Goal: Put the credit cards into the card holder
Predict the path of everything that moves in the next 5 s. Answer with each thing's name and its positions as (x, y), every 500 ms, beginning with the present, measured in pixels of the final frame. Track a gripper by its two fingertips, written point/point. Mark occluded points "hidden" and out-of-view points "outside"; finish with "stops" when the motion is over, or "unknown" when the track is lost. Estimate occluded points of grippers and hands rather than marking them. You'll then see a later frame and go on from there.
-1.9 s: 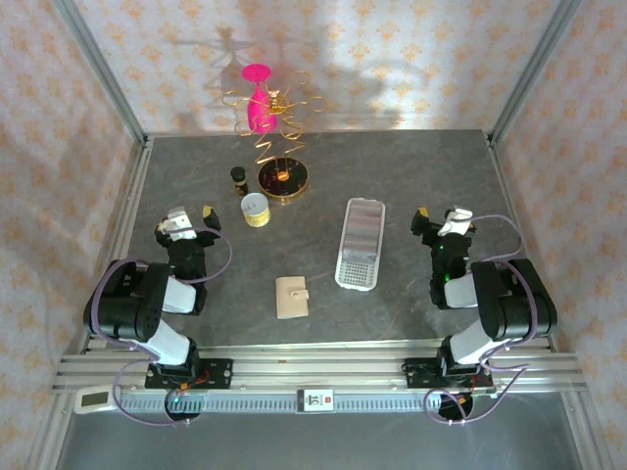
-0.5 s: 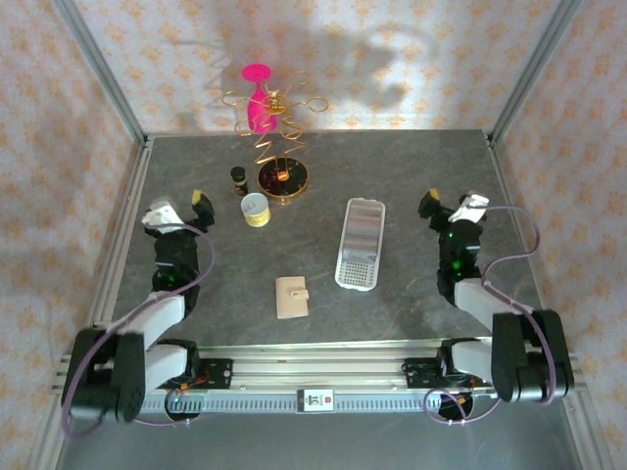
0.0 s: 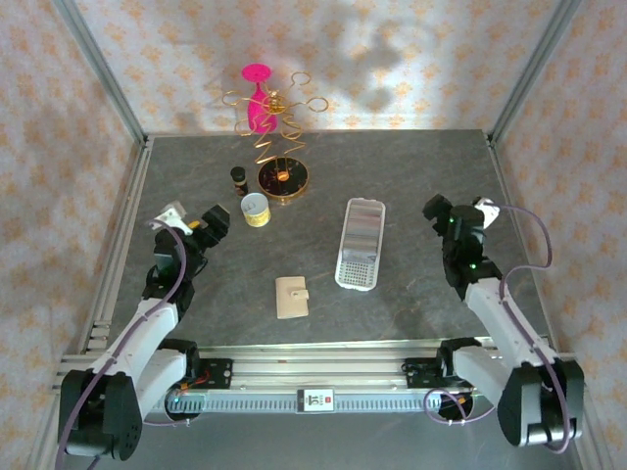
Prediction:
silver credit card: (359, 256) hidden hidden hidden hidden hidden (373, 255) stops
robot's left gripper: (198, 221)/(220, 207) (247, 261)/(263, 254) (252, 274)/(266, 268) (261, 284)/(274, 279) (271, 291)/(284, 286) (271, 291)/(282, 287) (271, 291)/(280, 287) (267, 292)/(277, 288) (268, 294)/(277, 290) (275, 297)/(283, 294) (286, 296)/(286, 296)
robot's right gripper: (440, 201)/(466, 224) (329, 241)/(348, 245) (312, 270)/(319, 271) (327, 266)/(332, 267) (340, 260)/(344, 262) (344, 261)/(351, 262) (299, 285)/(310, 285) (292, 294)/(307, 293) (289, 295)/(307, 293) (297, 293)/(302, 293) (304, 292)/(304, 292)

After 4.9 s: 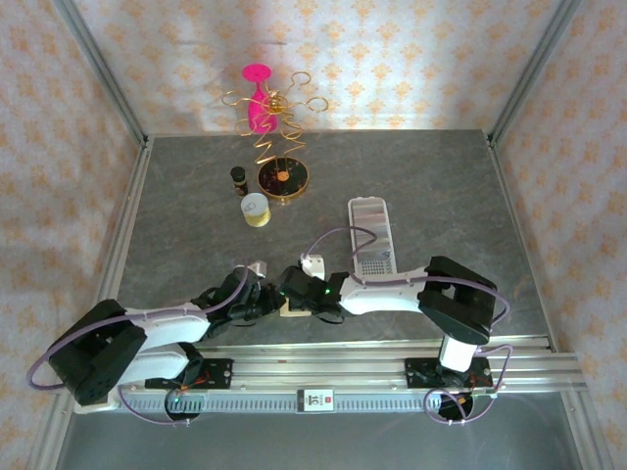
robot's left gripper: (283, 297)/(286, 296) (286, 296)/(286, 296) (289, 296)/(289, 296) (288, 294)/(288, 294) (287, 290)/(287, 290) (284, 288)/(284, 288) (270, 290)/(287, 283) (272, 281)/(287, 277) (261, 285)/(270, 283) (260, 291)/(267, 289) (269, 292)/(273, 291)
robot's right gripper: (302, 292)/(302, 292) (315, 290)/(316, 290) (298, 291)/(308, 291) (298, 291)/(308, 291) (303, 289)/(303, 289) (326, 288)/(326, 288) (310, 285)/(310, 285) (308, 282)/(308, 282) (329, 284)/(329, 284) (330, 286)/(342, 288) (304, 292)/(318, 293)

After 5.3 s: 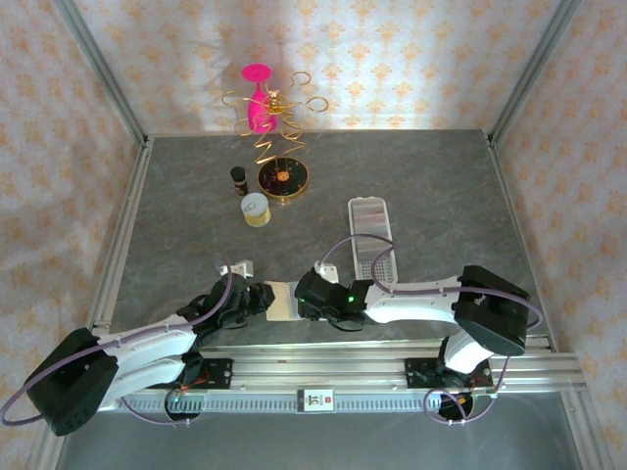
robot's left gripper: (271, 291)/(273, 290) (272, 292)/(273, 292) (275, 293)/(275, 293) (274, 294)/(274, 294) (273, 293)/(273, 293) (259, 281)/(271, 276) (267, 273)/(274, 271) (279, 296)/(285, 295) (279, 300)/(284, 299) stops
robot's right gripper: (304, 304)/(318, 303) (299, 306)/(314, 305) (288, 305)/(303, 306) (275, 302)/(288, 303) (278, 291)/(290, 292) (311, 260)/(339, 251) (354, 254)/(369, 229) (375, 262)/(379, 232) (371, 259)/(370, 233) (370, 252)/(369, 241) (372, 248)/(371, 242)

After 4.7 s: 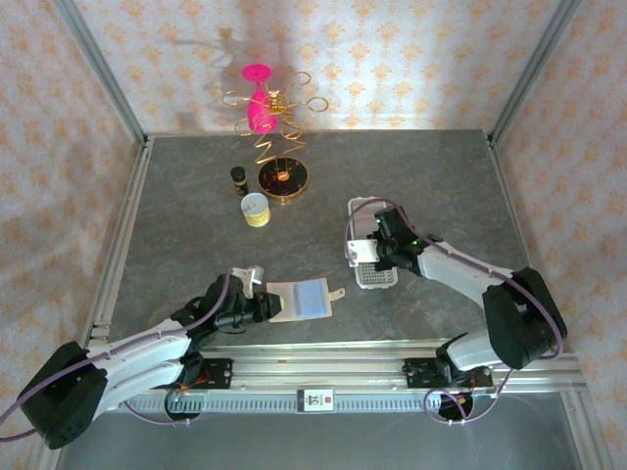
silver credit card: hidden hidden hidden hidden (323, 251) (314, 272) (305, 294) (301, 299) (298, 300) (295, 301) (290, 302)
robot's right gripper: (371, 251)/(370, 243) (372, 247)/(372, 244) (374, 250)/(374, 250) (354, 239)/(354, 239) (320, 264)/(320, 264) (306, 289)/(306, 289) (306, 292)/(306, 292) (303, 294)/(303, 294) (301, 297)/(302, 297) (297, 295)/(298, 296) (300, 296)/(306, 297)

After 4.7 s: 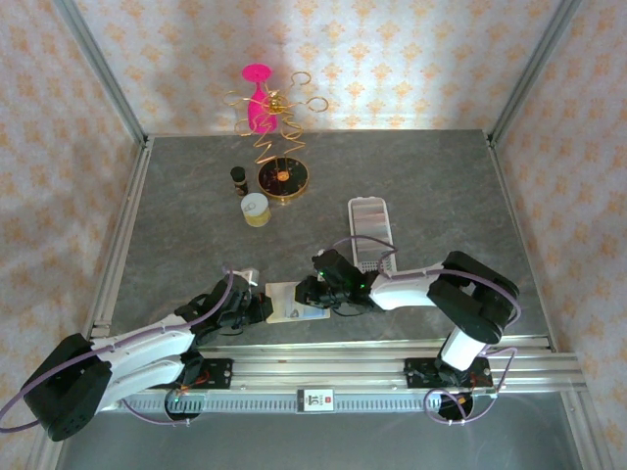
robot's right gripper: (296, 296)/(301, 297) (298, 297)/(304, 297) (290, 298)/(295, 298) (292, 294)/(300, 295) (308, 299)/(319, 300) (305, 303)/(318, 304) (293, 302)/(306, 303) (287, 302)/(300, 303) (282, 300)/(295, 302) (275, 300)/(287, 302) (259, 292)/(269, 294)

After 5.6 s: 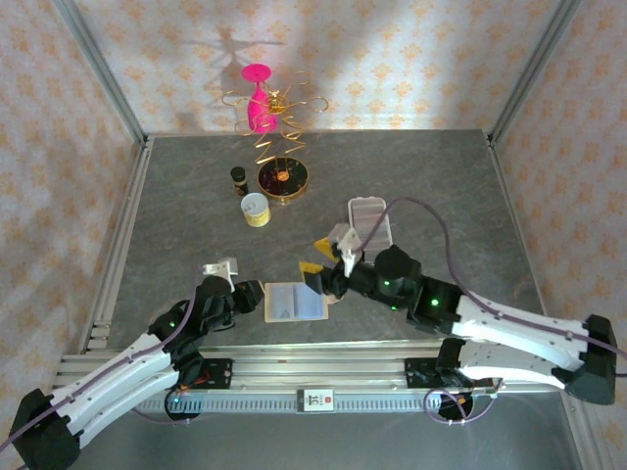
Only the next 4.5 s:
silver credit card: (373, 254) hidden hidden hidden hidden hidden hidden hidden hidden (343, 233)
robot's left gripper: (256, 286)/(261, 285) (268, 284)/(272, 283) (267, 284)/(271, 283) (267, 286)/(271, 285) (267, 287)/(271, 286) (267, 288)/(271, 287) (267, 288)/(271, 287) (267, 289)/(271, 288) (268, 290)/(271, 289) (263, 290)/(271, 288)
robot's right gripper: (301, 264)/(315, 246) (369, 265)/(371, 237) (379, 264)/(374, 241) (373, 253)/(369, 234) (373, 254)/(368, 235) (372, 249)/(370, 240) (373, 248)/(371, 241) (374, 246)/(373, 242) (373, 252)/(373, 251) (362, 249)/(362, 248)

